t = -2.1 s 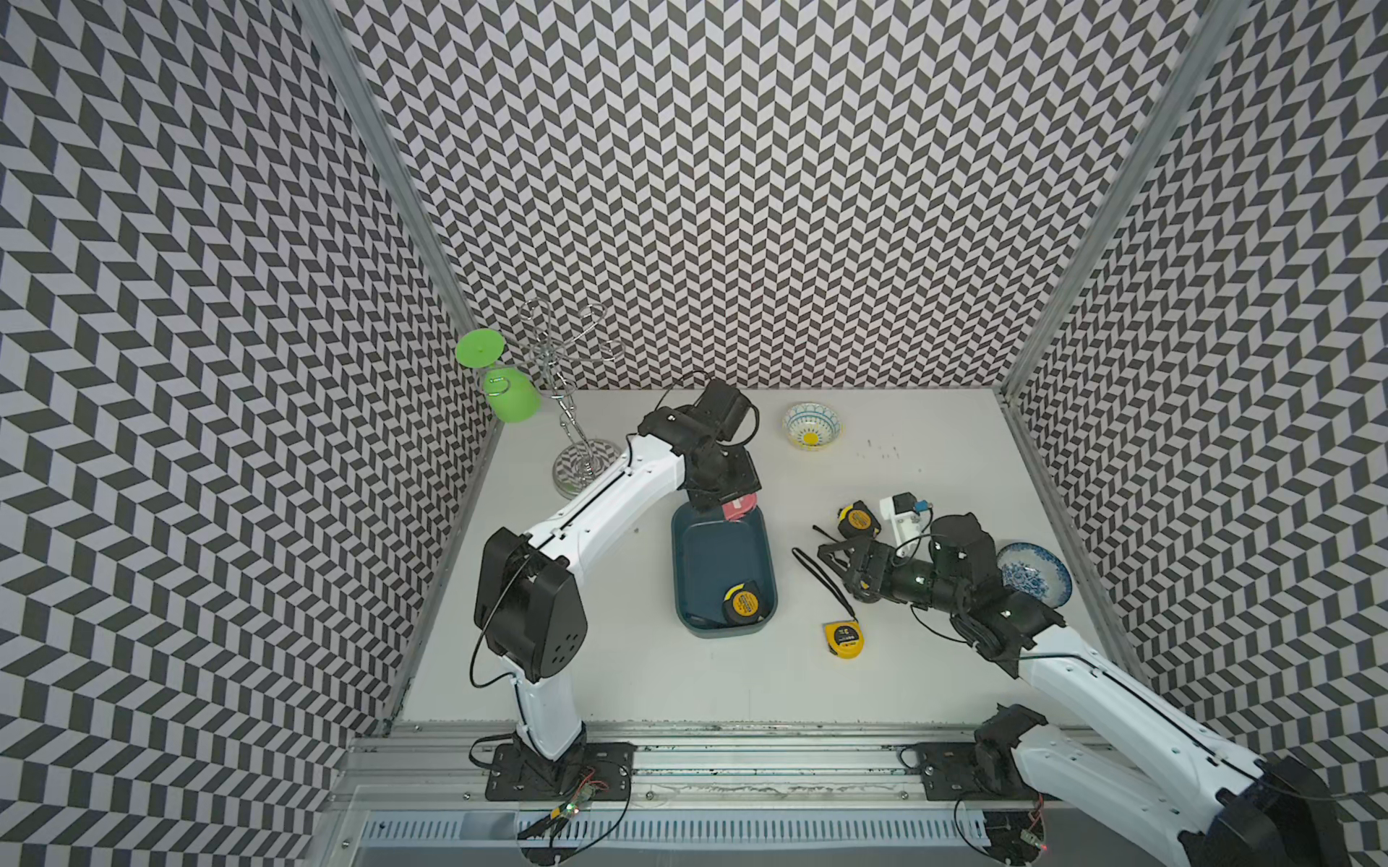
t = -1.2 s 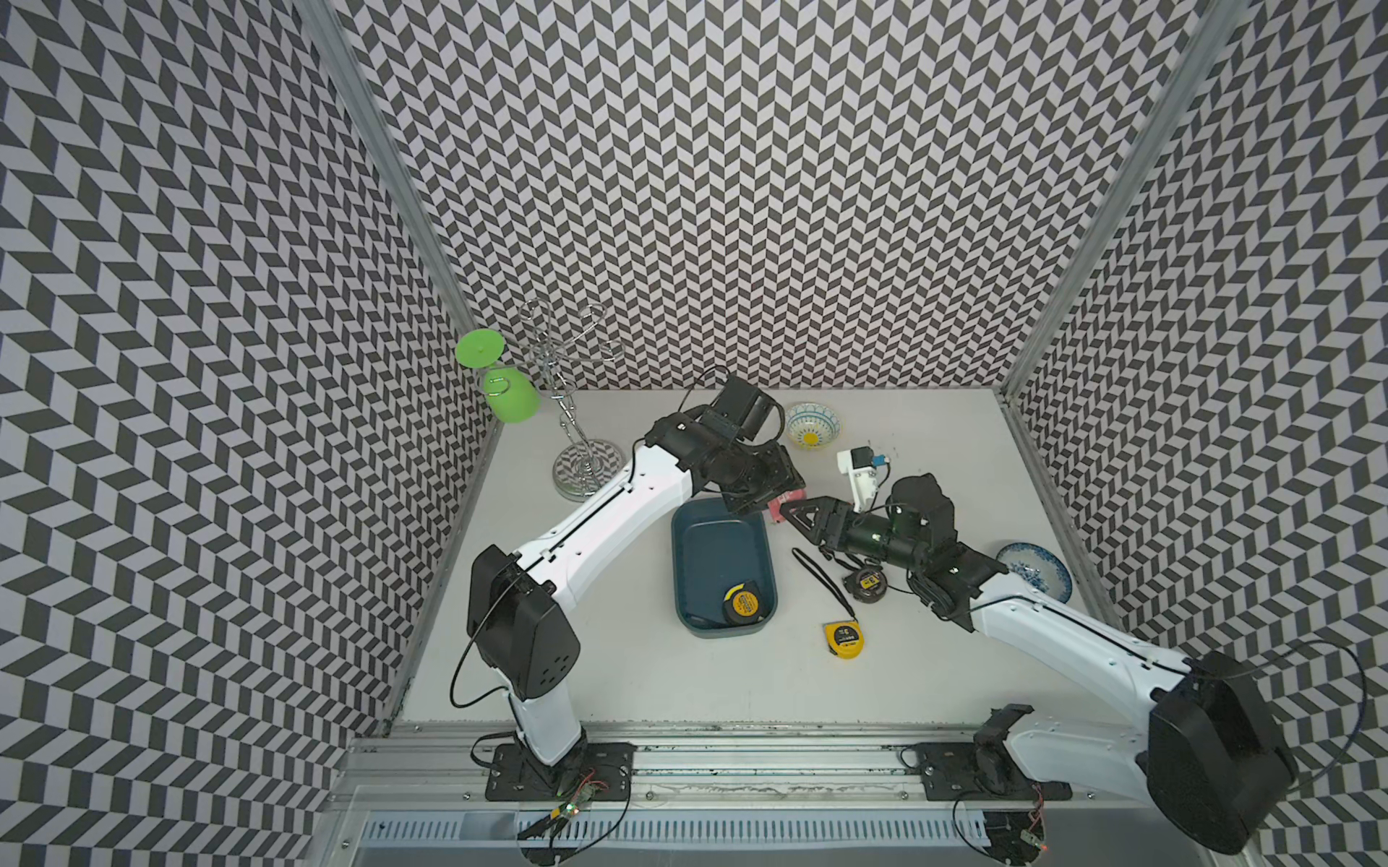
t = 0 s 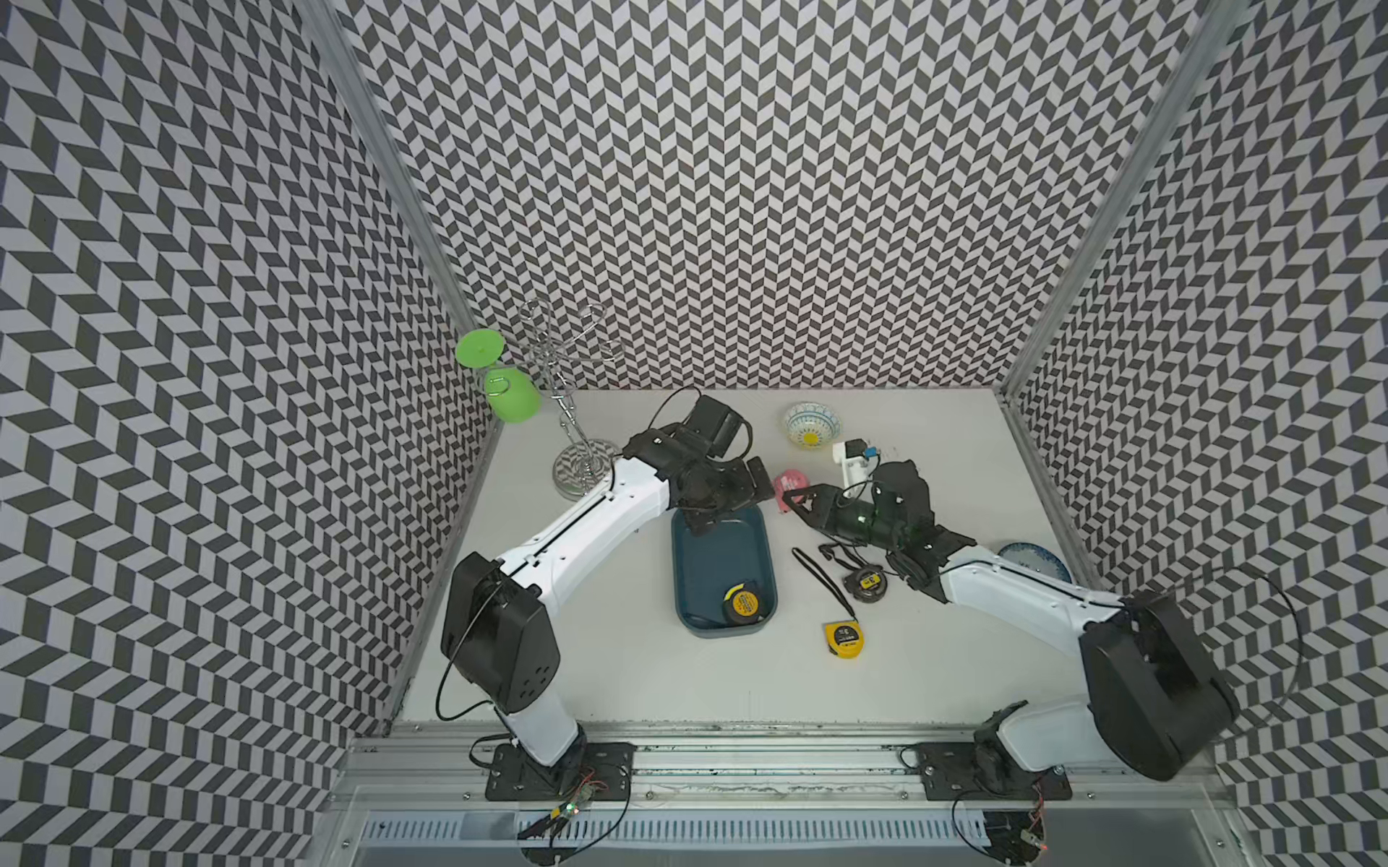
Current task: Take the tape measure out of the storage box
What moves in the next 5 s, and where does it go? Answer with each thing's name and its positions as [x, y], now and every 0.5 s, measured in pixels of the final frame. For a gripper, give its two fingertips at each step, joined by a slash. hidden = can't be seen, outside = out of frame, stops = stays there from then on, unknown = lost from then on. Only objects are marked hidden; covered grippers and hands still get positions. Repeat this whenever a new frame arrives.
pink tape measure: [792, 488] [786, 505] [783, 519] stops
black and yellow tape measure: [742, 603] [742, 603] [742, 603] [742, 603] [742, 603] [742, 603] [742, 603] [743, 603] [744, 603] [742, 598] [740, 568]
robot's left gripper: [724, 523]/[774, 495] [706, 539]/[757, 512] [702, 545]/[752, 519] [700, 549]/[750, 524] [712, 568]/[765, 549] [711, 599]/[765, 580] [711, 626]/[765, 609] [716, 619]/[769, 601] [725, 612]/[764, 596] [724, 609]/[761, 593] [722, 569]/[758, 548]
robot's right gripper: [785, 495]/[792, 498] [777, 508]/[784, 513] [777, 524]/[784, 529] [777, 518]/[798, 532] [787, 505]/[812, 520] [798, 509]/[832, 529] [813, 524]/[847, 546] [818, 530]/[852, 552] [818, 530]/[852, 552] [817, 530]/[851, 552] [803, 532]/[834, 549]

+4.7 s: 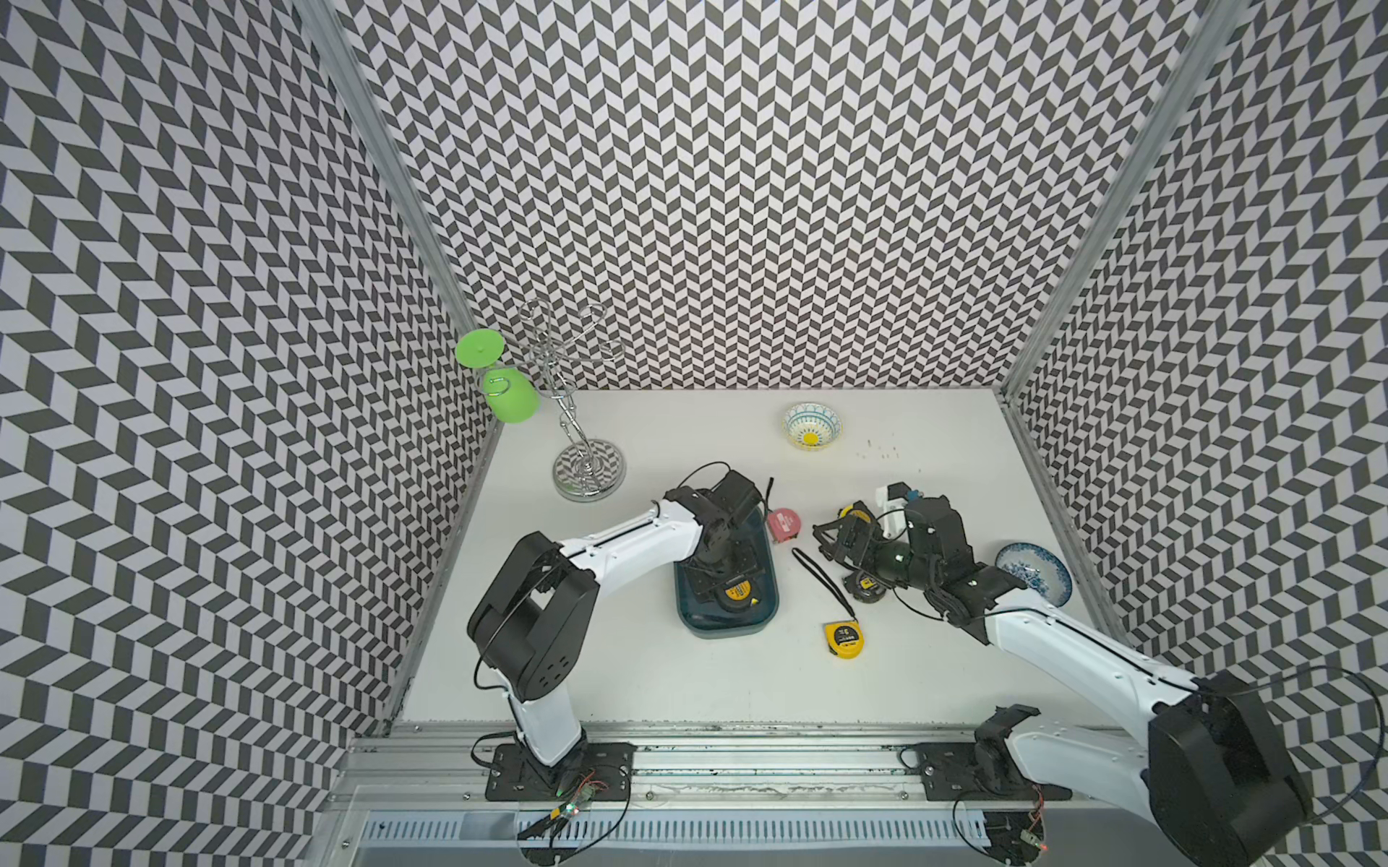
black and yellow tape measure: [735, 587] [743, 552] [759, 533] [769, 537] [782, 545] [796, 560] [798, 584] [799, 598] stops
robot's left gripper: [718, 597]/[755, 579] [727, 556]/[763, 534] [746, 543]/[779, 516] [756, 545]/[786, 515] [749, 534]/[793, 497] [722, 537]/[768, 504] [710, 539]/[757, 509] [692, 560]/[740, 532] [684, 555]/[731, 527] [653, 546]/[700, 520] [603, 518]/[655, 503]
robot's right gripper: [814, 531]/[848, 552] [792, 533]/[820, 545] [766, 540]/[790, 543] [764, 530]/[775, 532] [773, 537]/[783, 539] [801, 559]/[812, 562] [798, 582]/[809, 587] [795, 596]/[806, 602] [793, 584]/[821, 594] [805, 565]/[841, 573] [843, 510]/[889, 521]

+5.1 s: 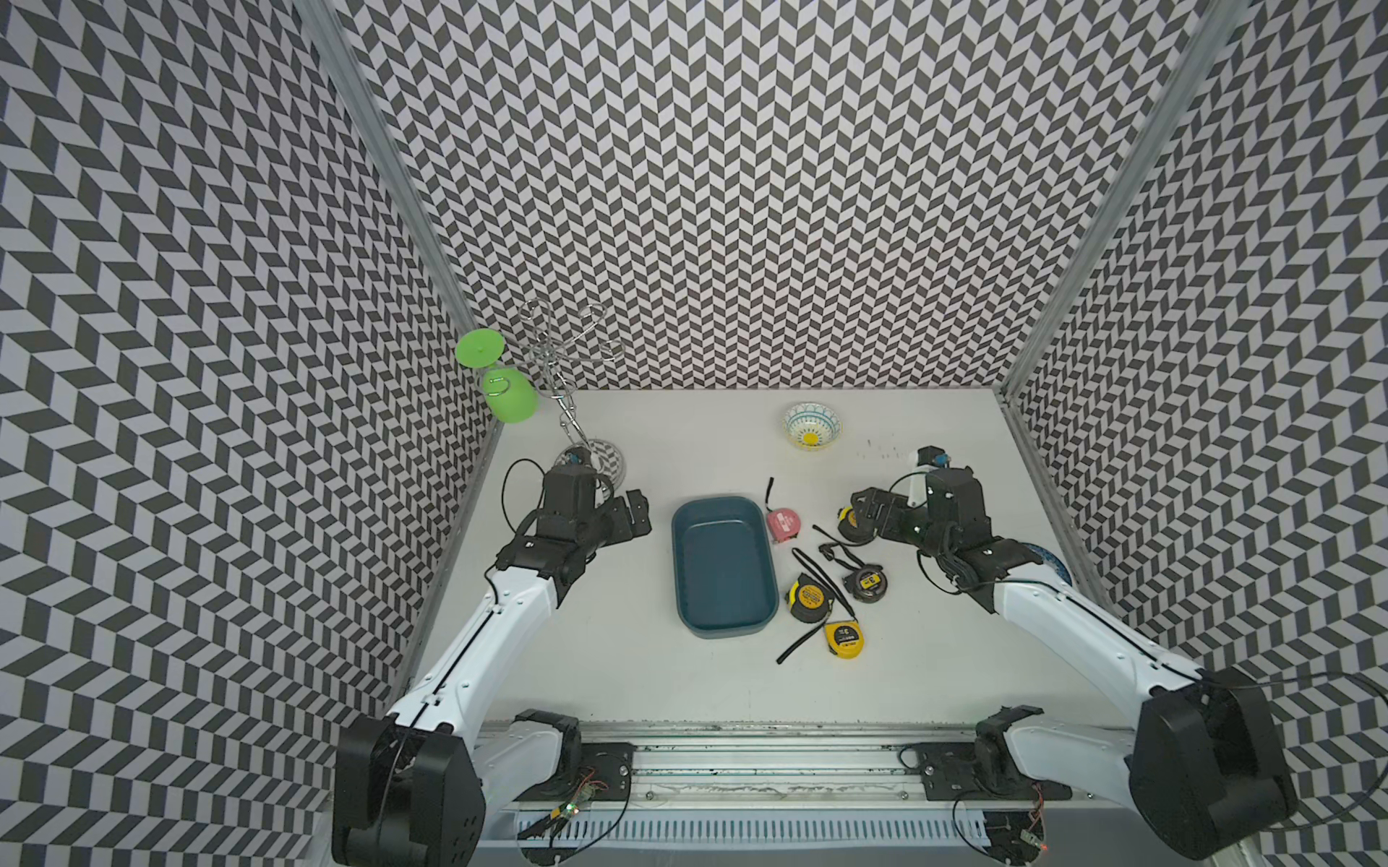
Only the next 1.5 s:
robot's left gripper: [592, 516]/[645, 503] [543, 517]/[596, 504] [548, 498]/[601, 492] [560, 498]/[613, 497]
robot's right gripper: [854, 497]/[901, 508] [914, 481]/[969, 495] [924, 489]/[981, 499] [930, 494]/[988, 506]

